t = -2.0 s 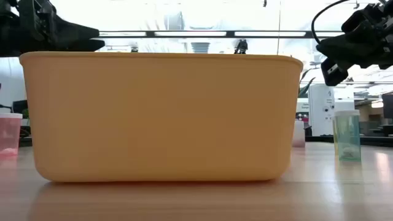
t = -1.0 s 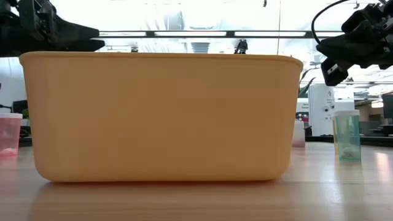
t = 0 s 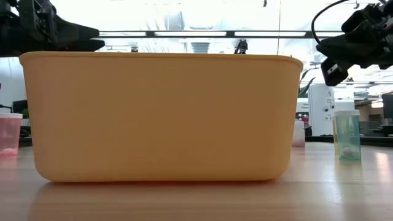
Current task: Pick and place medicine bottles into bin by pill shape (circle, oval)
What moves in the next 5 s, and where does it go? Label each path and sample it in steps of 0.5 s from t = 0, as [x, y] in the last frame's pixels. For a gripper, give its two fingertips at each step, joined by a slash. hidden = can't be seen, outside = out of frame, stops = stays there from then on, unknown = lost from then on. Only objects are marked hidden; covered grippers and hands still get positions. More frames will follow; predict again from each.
robot's left gripper: [108, 47]/[103, 39] [108, 47]/[103, 39] [105, 24]/[99, 5] [99, 8]/outside [102, 24]/[100, 7] [124, 11]/outside [151, 24]/[154, 7] [171, 51]/[175, 38] [165, 100]/[165, 98] [162, 114]/[161, 114] [163, 120]/[162, 121]
robot's right gripper: [320, 60]/[317, 63] [320, 60]/[317, 63] [319, 58]/[317, 62] [317, 51]/[314, 55] [313, 16]/[311, 19] outside/[311, 3] outside outside/[300, 1] [299, 2]/[298, 4] [299, 4]/[298, 6] [298, 6]/[297, 8]

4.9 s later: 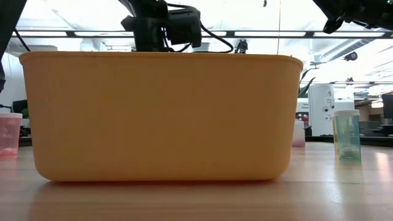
robot's left gripper: [163, 120]/[162, 121] [162, 120]/[162, 120] [166, 95]/[167, 94] [152, 54]/[153, 51] [138, 73]/[140, 72] [128, 100]/[131, 100] [133, 111]/[136, 111] [131, 116]/[134, 117] stops
robot's right gripper: [298, 4]/[297, 6] [298, 6]/[297, 8] [297, 7]/[296, 9] [295, 11]/[295, 13] stops

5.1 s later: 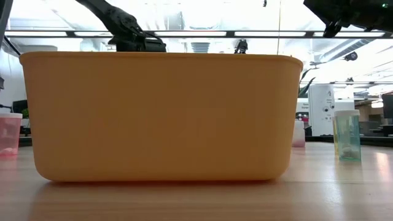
robot's left gripper: [129, 114]/[134, 116] [152, 80]/[156, 79] [168, 20]/[167, 14] [157, 11]/[155, 6] [156, 16]/[153, 11] [154, 18]/[151, 14] [139, 21]/[135, 16] stops
robot's right gripper: [294, 13]/[294, 15] [293, 14]/[293, 16] [281, 15]/[281, 17] [266, 33]/[266, 35] [259, 49]/[260, 52] [268, 63]/[270, 65] [277, 69]/[280, 70] [269, 89]/[281, 92] [263, 115]/[279, 116] [262, 127]/[274, 127] [260, 119]/[267, 120]

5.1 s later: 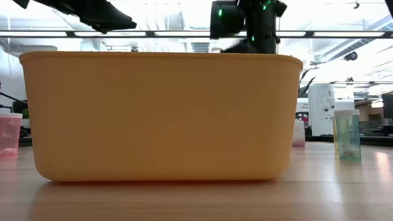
amber pill bottle: hidden hidden [195, 11] [192, 10] [200, 22] [219, 47] hidden hidden hidden hidden hidden
robot's left gripper: [138, 23]/[134, 18] [139, 20]/[135, 14] [139, 20]/[135, 15] [140, 18]/[137, 13] stops
robot's right gripper: [254, 110]/[261, 112] [214, 32]/[216, 42] outside/[202, 8] outside/[204, 3] [214, 2]/[218, 17] [218, 48]/[220, 57] [222, 82]/[222, 87] [225, 106]/[225, 108] [227, 118]/[227, 119] [234, 90]/[232, 96] [223, 32]/[218, 39]

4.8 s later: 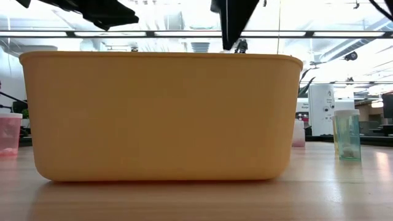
robot's left gripper: [140, 17]/[137, 12] [141, 15]/[138, 10] [153, 10]/[151, 3] [180, 17]/[181, 7] [194, 43]/[198, 37] [207, 74]/[211, 72] [208, 101]/[212, 101] [207, 106]/[211, 107] [208, 105]/[215, 106] [208, 117]/[215, 119] [208, 123]/[214, 125]
robot's right gripper: [231, 44]/[227, 52] [215, 18]/[211, 26] [218, 4]/[214, 10] [249, 11]/[245, 17] [266, 2]/[262, 8] outside/[276, 6] [287, 1]/[281, 7] stops

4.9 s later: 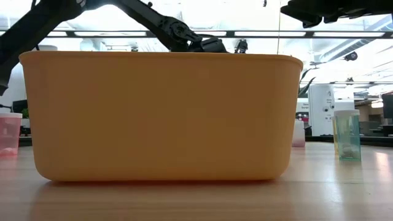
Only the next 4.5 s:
robot's left gripper: [208, 123]/[215, 125] [209, 123]/[213, 125] [211, 115]/[213, 115] [205, 66]/[208, 65] [170, 40]/[173, 39] [148, 36]/[151, 35] [119, 57]/[123, 57] [102, 80]/[107, 81] [111, 95]/[115, 96] [112, 106]/[116, 108]

